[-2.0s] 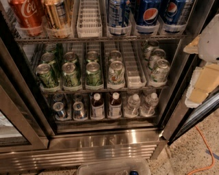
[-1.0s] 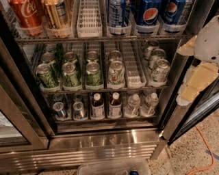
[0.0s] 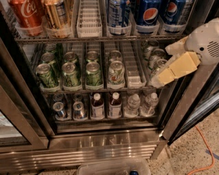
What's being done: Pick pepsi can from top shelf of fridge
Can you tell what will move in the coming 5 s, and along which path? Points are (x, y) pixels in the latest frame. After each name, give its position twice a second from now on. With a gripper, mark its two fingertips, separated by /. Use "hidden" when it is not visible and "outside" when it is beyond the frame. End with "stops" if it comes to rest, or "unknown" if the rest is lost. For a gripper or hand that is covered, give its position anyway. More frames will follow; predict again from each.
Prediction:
robot gripper with yellow fingers: (153, 84)/(167, 50) (153, 74)/(173, 43) (152, 69)/(173, 38) (140, 67)/(169, 40) (118, 58)/(157, 40) (108, 47)/(148, 32) (102, 44)/(144, 27) (100, 44)/(142, 24) (101, 43)/(142, 23) (102, 42)/(142, 21) (100, 41)/(140, 19)

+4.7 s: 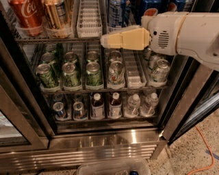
robot gripper with yellow fingers: (102, 41)/(142, 21) (99, 40)/(139, 18) (96, 40)/(137, 18) (94, 41)/(136, 18) (93, 42)/(137, 18) (96, 39)/(134, 17) (98, 39)/(137, 16) (99, 36)/(136, 16) (97, 32)/(134, 14) (96, 28)/(133, 12) (96, 26)/(132, 12)

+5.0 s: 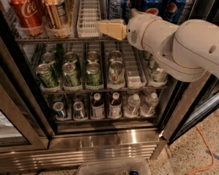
blue Pepsi can: (119, 14) (119, 14) (119, 14) (119, 14) (119, 14) (118, 12) (117, 8) (120, 4) (120, 5) (121, 8) (121, 12)
robot gripper with yellow fingers: (96, 26)/(132, 12) (98, 25)/(132, 12) (101, 23)/(131, 12) (103, 21)/(130, 12) (105, 21)/(130, 12) (105, 18)/(130, 11) (105, 15)/(129, 8) (108, 9)/(134, 2) (109, 10)/(135, 3) (109, 15)/(135, 5) (108, 19)/(135, 8)

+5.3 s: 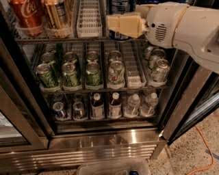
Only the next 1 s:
blue Pepsi can: (121, 15) (120, 23) (114, 32)
robot gripper with yellow fingers: (107, 22)/(135, 10) (106, 31)/(134, 18) (101, 42)/(128, 29)

